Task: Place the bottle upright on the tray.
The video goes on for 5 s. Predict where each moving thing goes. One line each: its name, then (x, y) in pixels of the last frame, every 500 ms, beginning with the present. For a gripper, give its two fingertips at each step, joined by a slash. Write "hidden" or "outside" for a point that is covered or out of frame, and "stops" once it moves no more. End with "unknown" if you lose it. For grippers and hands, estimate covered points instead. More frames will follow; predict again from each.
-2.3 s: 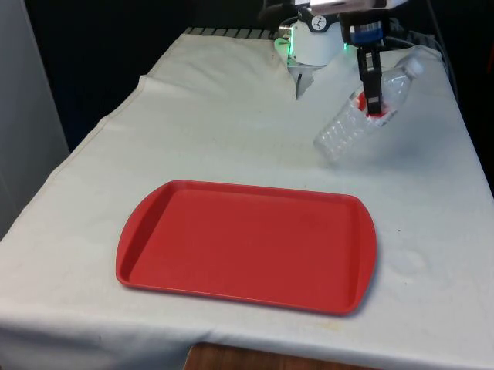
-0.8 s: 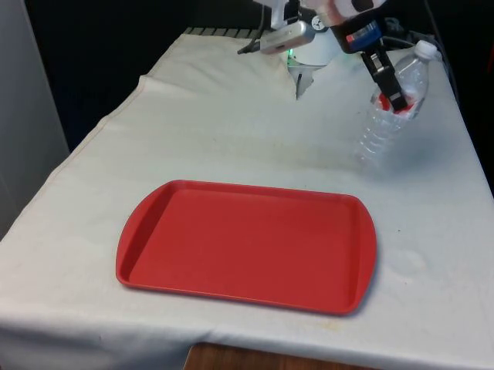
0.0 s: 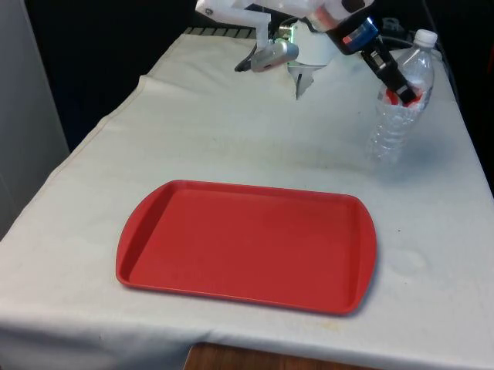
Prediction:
clear plastic water bottle: (401, 103) (391, 99) (374, 92) (361, 86) (353, 80) (346, 85) (339, 90) (333, 94) (330, 94) (329, 98) (328, 104)
black two-finger gripper: (411, 100)/(405, 82) (398, 97)/(395, 79) (381, 89)/(380, 72) (366, 82)/(367, 65) (357, 76)/(359, 59) (349, 82)/(352, 64) (341, 87)/(345, 69) (334, 92)/(339, 73) (332, 92)/(336, 73) (331, 96)/(336, 77) (329, 102)/(334, 82)

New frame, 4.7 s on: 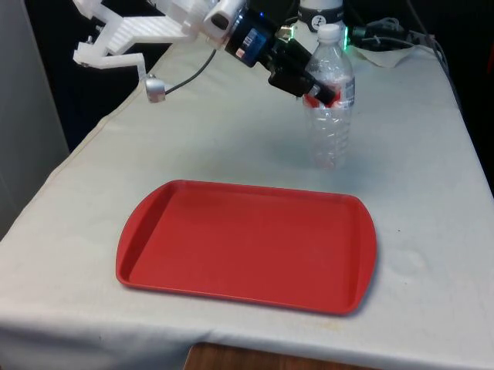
clear plastic water bottle: (329, 99) (327, 106) (326, 116) (325, 126) (322, 139) (319, 147) (318, 152) (318, 155) (318, 165) (318, 172) (319, 171)
black two-finger gripper: (330, 98)/(336, 79) (328, 105)/(333, 85) (327, 115)/(332, 94) (326, 125)/(332, 103) (323, 138)/(328, 117) (320, 147)/(325, 126) (319, 152)/(324, 130) (320, 156)/(325, 134) (320, 165)/(325, 144) (320, 172)/(325, 150) (321, 171)/(326, 150)

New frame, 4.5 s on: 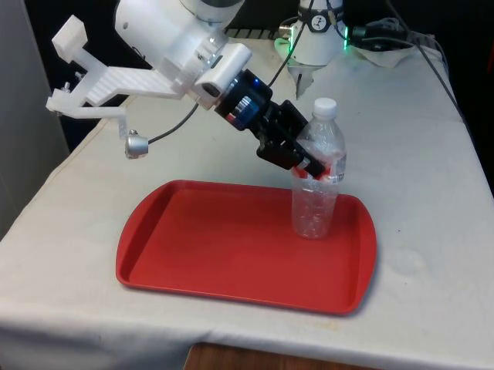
black two-finger gripper: (320, 172)/(325, 150) (321, 171)/(326, 150) (322, 170)/(327, 149) (322, 170)/(328, 148) (319, 173)/(329, 146) (316, 175)/(328, 145) (313, 175)/(325, 144) (305, 170)/(316, 139) (294, 171)/(306, 140) (272, 171)/(286, 139) (249, 171)/(265, 139)

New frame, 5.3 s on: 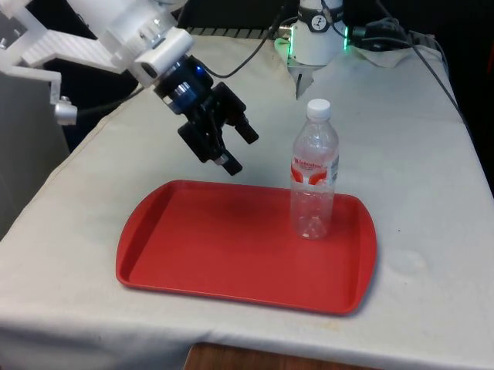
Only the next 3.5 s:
black two-finger gripper: (235, 170)/(253, 139) (222, 150)/(241, 121) (211, 122)/(232, 96) (208, 90)/(229, 66) (205, 59)/(227, 38) (209, 37)/(229, 18) outside outside

